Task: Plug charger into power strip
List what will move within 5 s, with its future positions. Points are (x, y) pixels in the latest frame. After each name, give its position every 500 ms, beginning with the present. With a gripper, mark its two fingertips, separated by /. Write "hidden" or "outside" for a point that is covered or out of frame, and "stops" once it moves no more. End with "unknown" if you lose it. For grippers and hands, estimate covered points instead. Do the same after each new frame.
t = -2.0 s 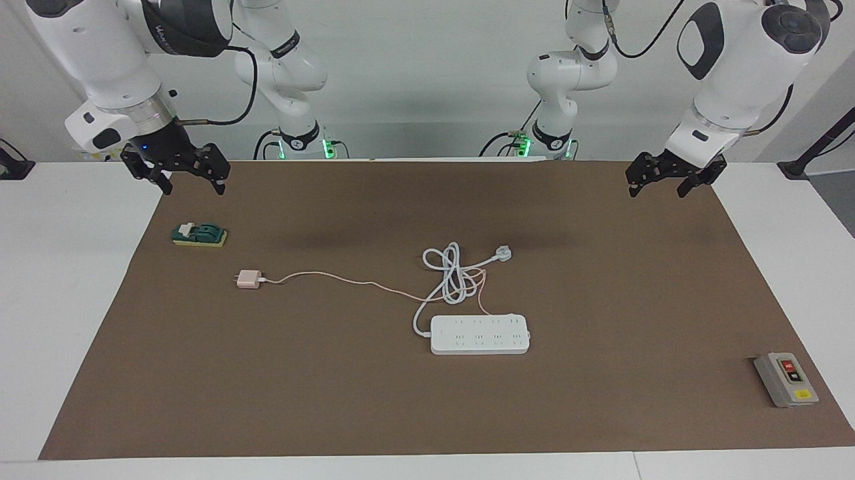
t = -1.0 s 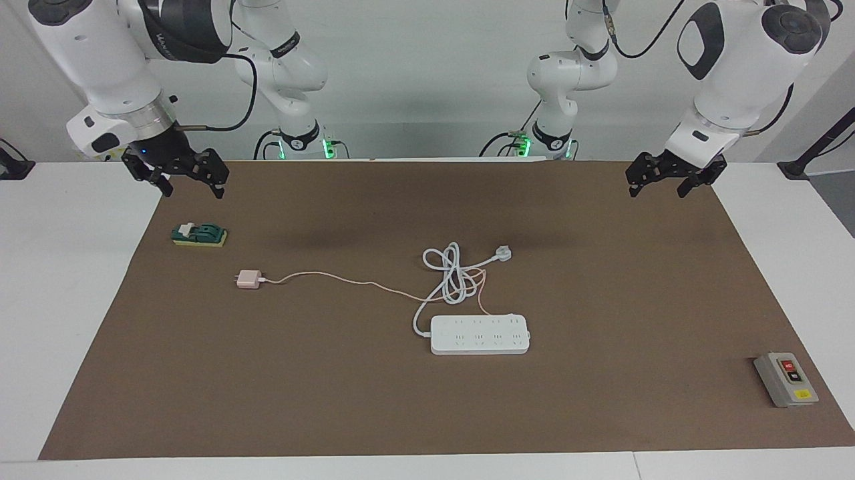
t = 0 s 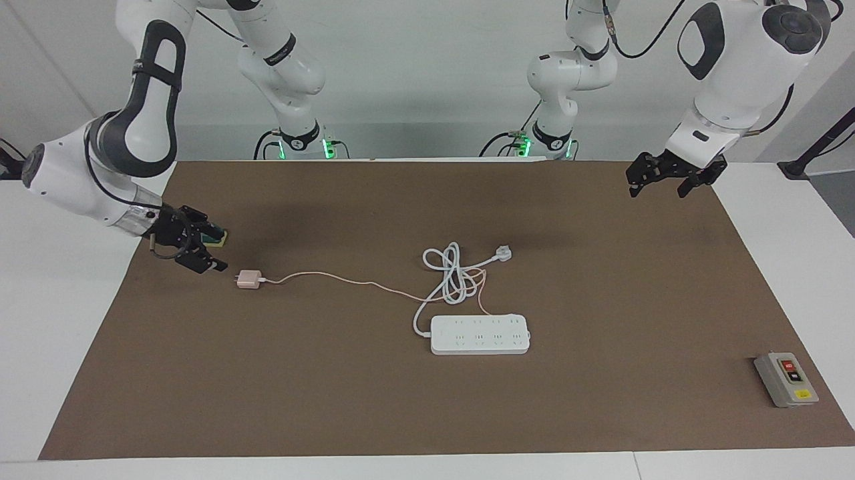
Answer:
pink charger: (248, 279) (248, 279) (248, 279) (251, 275) (262, 276) (306, 268) (384, 266) (471, 246) (492, 236) (499, 238) (502, 239)
robot's left gripper: (635, 193)/(679, 192) (635, 193)/(679, 192) (640, 193)/(684, 192) (629, 192)/(673, 193) (622, 197)/(654, 201) (610, 206)/(632, 212) (594, 204)/(599, 213) (579, 226)/(572, 235) (564, 239)/(558, 257) (529, 232)/(528, 256) (523, 226)/(515, 249)
robot's right gripper: (222, 239)/(225, 268) (230, 250)/(226, 281) (246, 258)/(241, 289) (253, 268)/(250, 287) (261, 271)/(259, 287) (303, 264)/(302, 282) (386, 259)/(384, 278) (469, 239)/(469, 257) (487, 230)/(490, 247) (498, 233)/(500, 251) (499, 233)/(501, 251)

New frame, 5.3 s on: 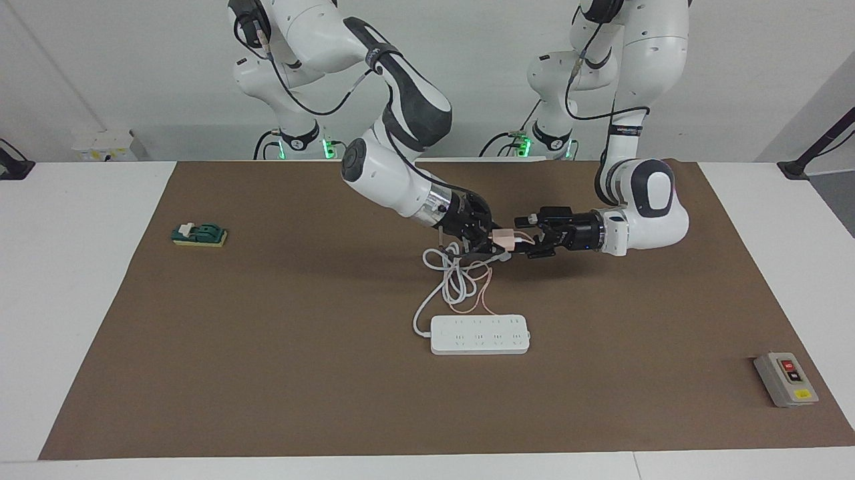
pink charger: (502, 239) (502, 237) (504, 236) (506, 236) (516, 237) (536, 250) (542, 281) (540, 304) (527, 314) stops
robot's left gripper: (518, 224)/(510, 248) (512, 223)/(505, 246) (505, 232)/(502, 240) (504, 232)/(503, 239) (516, 232)/(517, 239) (533, 242)/(540, 250) (539, 278)/(549, 287) (544, 302)/(551, 312) (527, 310)/(532, 321) stops
robot's right gripper: (499, 233)/(501, 251) (499, 230)/(501, 249) (499, 230)/(501, 248) (500, 230)/(502, 248) (486, 224)/(488, 262) (416, 245)/(412, 286) (340, 241)/(340, 279) (268, 232)/(285, 259) (211, 211)/(251, 219) (191, 183)/(240, 182) (187, 184)/(236, 183)

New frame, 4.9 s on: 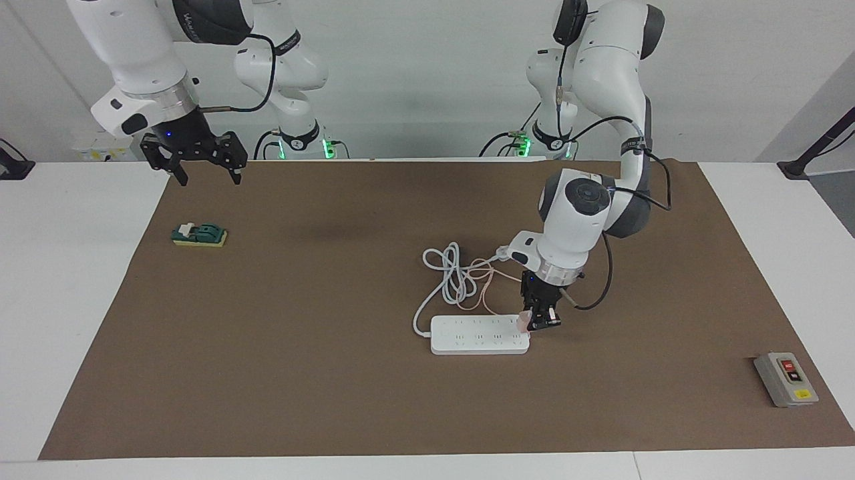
robot's left gripper: (527, 317)/(532, 327) (522, 315)/(526, 325) (519, 314)/(523, 324) stops

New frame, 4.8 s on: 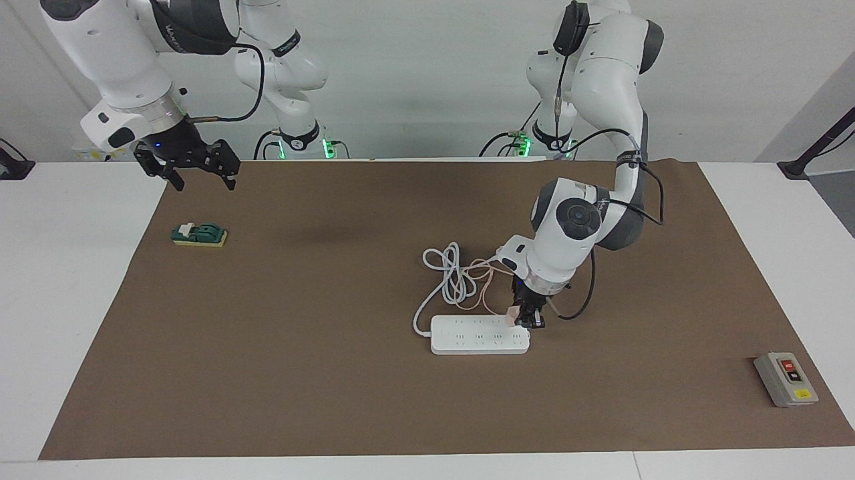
robot's left gripper: (516, 311)/(520, 322) (517, 311)/(520, 322) (517, 312)/(519, 323) (517, 312)/(518, 323) (512, 305)/(517, 334) (534, 294)/(547, 331) (558, 217)/(587, 252) (629, 167)/(672, 189) (637, 170)/(682, 172) (647, 167)/(690, 166) (649, 164)/(692, 163)

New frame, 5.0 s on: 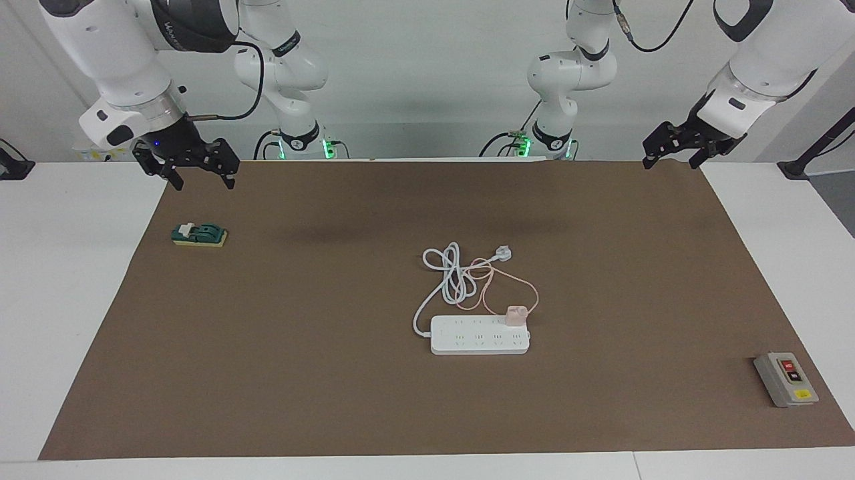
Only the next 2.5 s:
robot's left gripper: (649, 164)/(692, 163) (646, 173)/(688, 172) (639, 189)/(682, 188) (636, 197)/(678, 196) stops

